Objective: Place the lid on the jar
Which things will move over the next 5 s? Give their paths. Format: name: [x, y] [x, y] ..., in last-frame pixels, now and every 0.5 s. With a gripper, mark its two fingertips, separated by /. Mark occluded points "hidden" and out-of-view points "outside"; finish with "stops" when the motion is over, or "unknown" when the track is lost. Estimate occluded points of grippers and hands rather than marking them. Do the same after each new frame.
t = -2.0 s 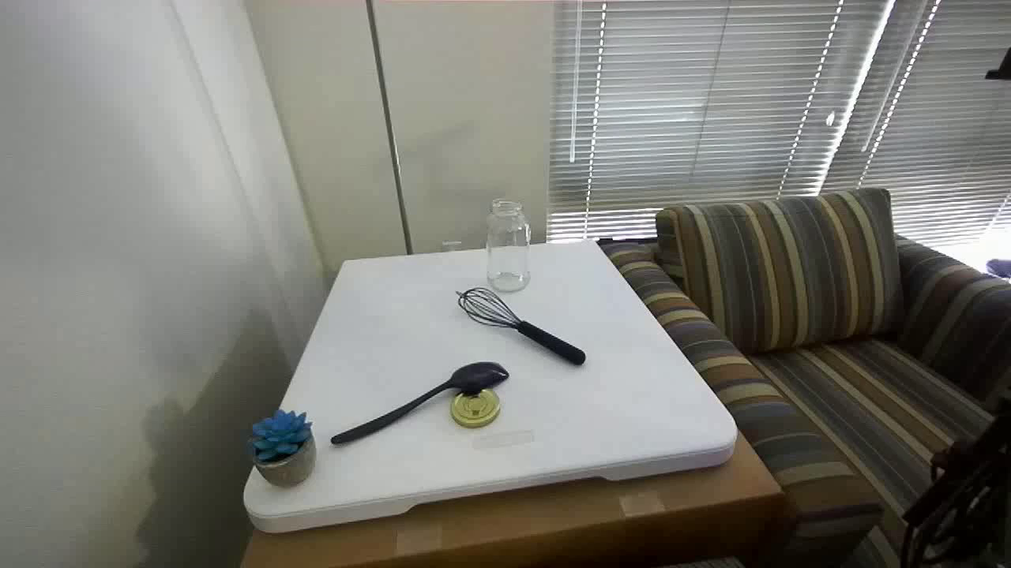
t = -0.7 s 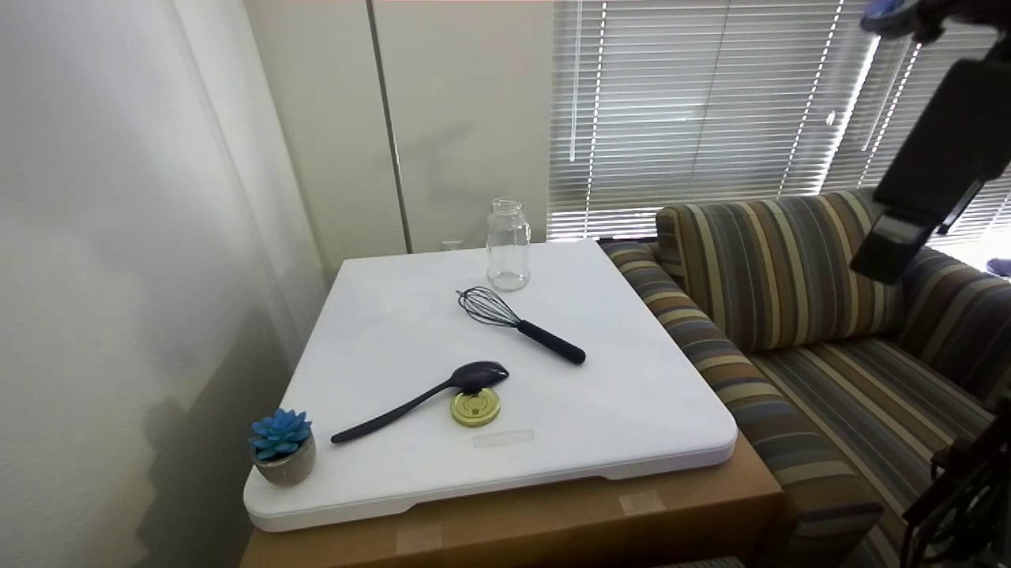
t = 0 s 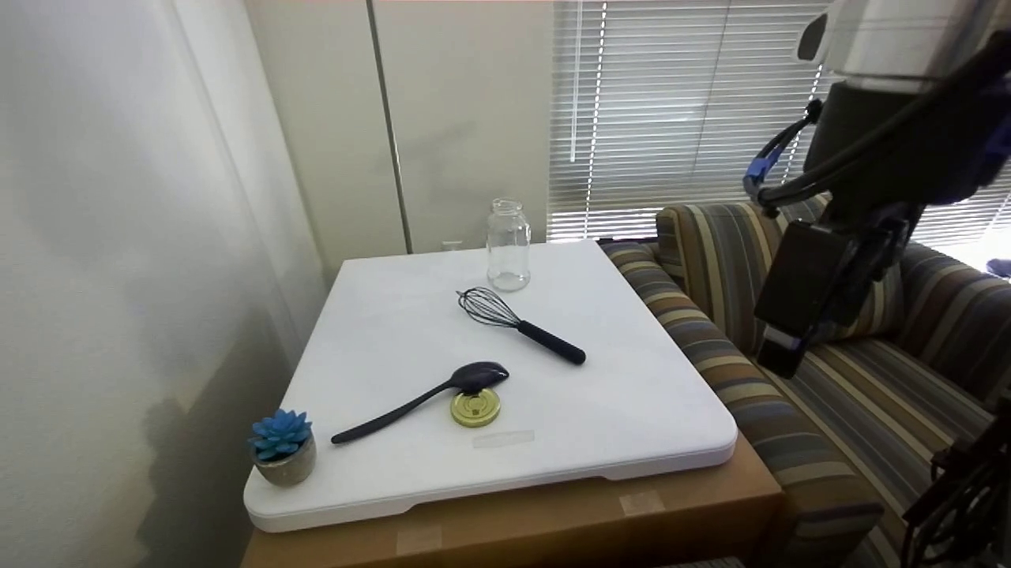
gripper: [825, 314]/[773, 360] [756, 254]/[716, 302] [627, 234]/[589, 271] [571, 296]/[529, 332] [545, 315]/[501, 353] [536, 343]/[492, 383] [513, 377]/[469, 414] [508, 392]/[466, 428] [496, 389]/[454, 425] [489, 386]/[453, 420] [496, 393]/[466, 423]

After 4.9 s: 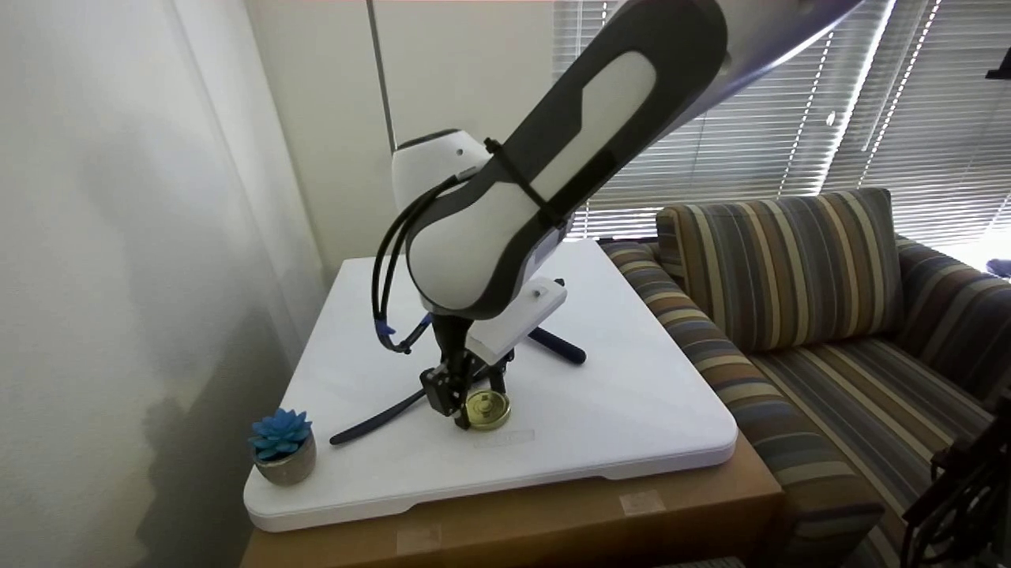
gold metal jar lid: [487, 410] [484, 400] [471, 363] [471, 304] [488, 254] [490, 245] [497, 225] [505, 201] [514, 191] [524, 186] [529, 186]
gripper: [495, 393]/[465, 423] [493, 385]/[463, 415] [481, 348]/[450, 375] [480, 291]/[447, 314] [500, 243]/[468, 260] [499, 236]/[468, 253] [504, 228]/[472, 243] [516, 194]/[485, 208] [535, 182]/[504, 193] [546, 183]/[514, 193] [545, 179]/[512, 189]

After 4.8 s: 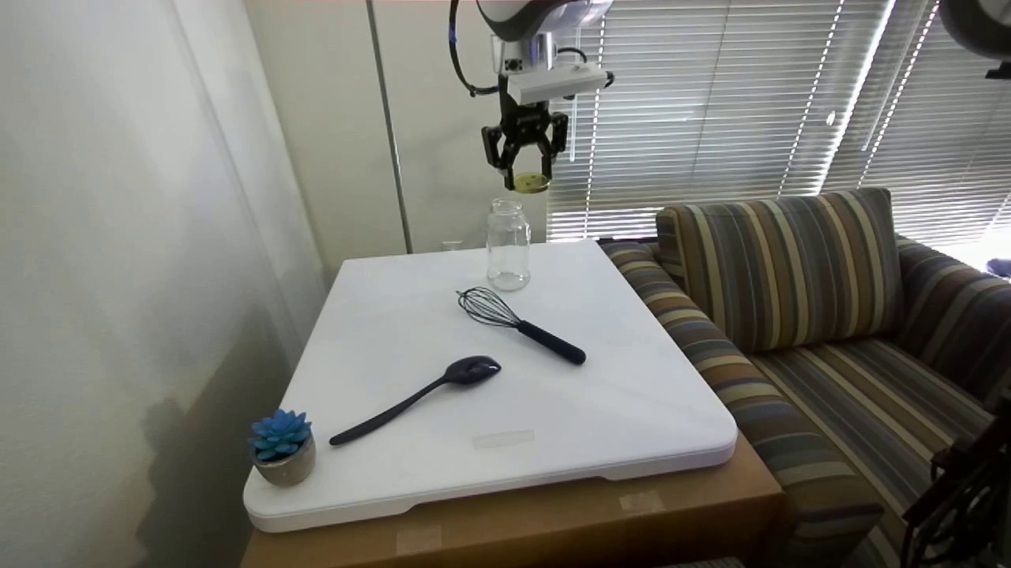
gold metal jar lid: [529, 183] [529, 190] [529, 196] [529, 197] [529, 197] [529, 197] [520, 198] [511, 199] [502, 194] [505, 189] [508, 184]
gripper: [545, 179]/[512, 189] [544, 180]/[512, 189] [543, 191]/[511, 200] [543, 193]/[510, 199] [542, 190]/[508, 196] [543, 194]/[510, 201] [545, 199]/[513, 206] [528, 198]/[495, 201] [517, 193]/[485, 195] [517, 185]/[484, 186] [524, 181]/[491, 181]

